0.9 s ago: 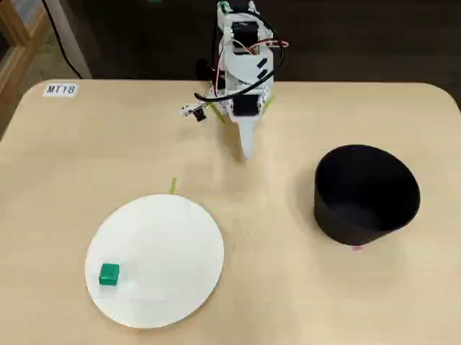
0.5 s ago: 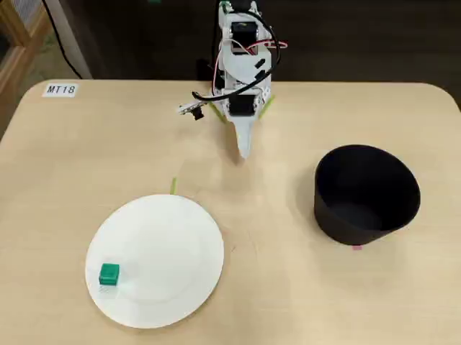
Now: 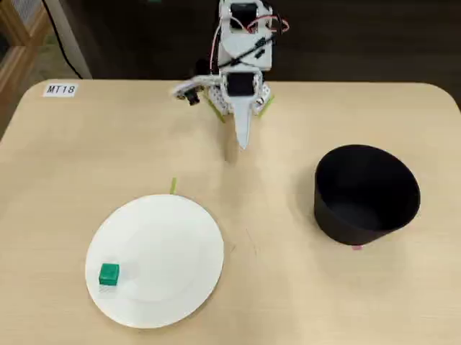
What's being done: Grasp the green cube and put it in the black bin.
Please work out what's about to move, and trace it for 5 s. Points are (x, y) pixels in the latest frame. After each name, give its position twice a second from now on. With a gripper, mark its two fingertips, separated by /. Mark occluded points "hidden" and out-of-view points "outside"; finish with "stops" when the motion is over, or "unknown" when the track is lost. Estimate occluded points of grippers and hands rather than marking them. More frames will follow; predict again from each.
green cube: (109, 274) (109, 274) (109, 274) (109, 274) (109, 274) (109, 274) (109, 274) (106, 275) (113, 263) (123, 247) (196, 197)
white plate: (155, 261) (155, 261) (155, 261) (155, 261) (155, 261) (155, 261) (155, 261) (150, 264) (155, 262) (162, 258) (164, 257)
white robot gripper: (243, 149)/(243, 143) (174, 124)/(177, 118) (154, 175)/(160, 166) (134, 226)/(143, 214) (121, 262)/(132, 245) (117, 274)/(129, 251) (114, 286)/(126, 257) (103, 282)/(113, 264) (109, 267)/(117, 254) (118, 251)/(126, 239) (193, 199)/(198, 188)

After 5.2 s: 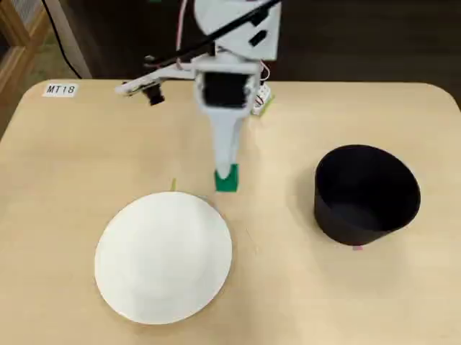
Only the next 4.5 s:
green cube: (226, 178) (330, 145) (364, 168) (335, 195) (340, 196) stops
white robot gripper: (223, 178)/(227, 168) (335, 146)/(327, 138) (377, 163)/(361, 154) (331, 164)/(320, 157) (248, 156)/(247, 150) (241, 160)/(240, 153) stops

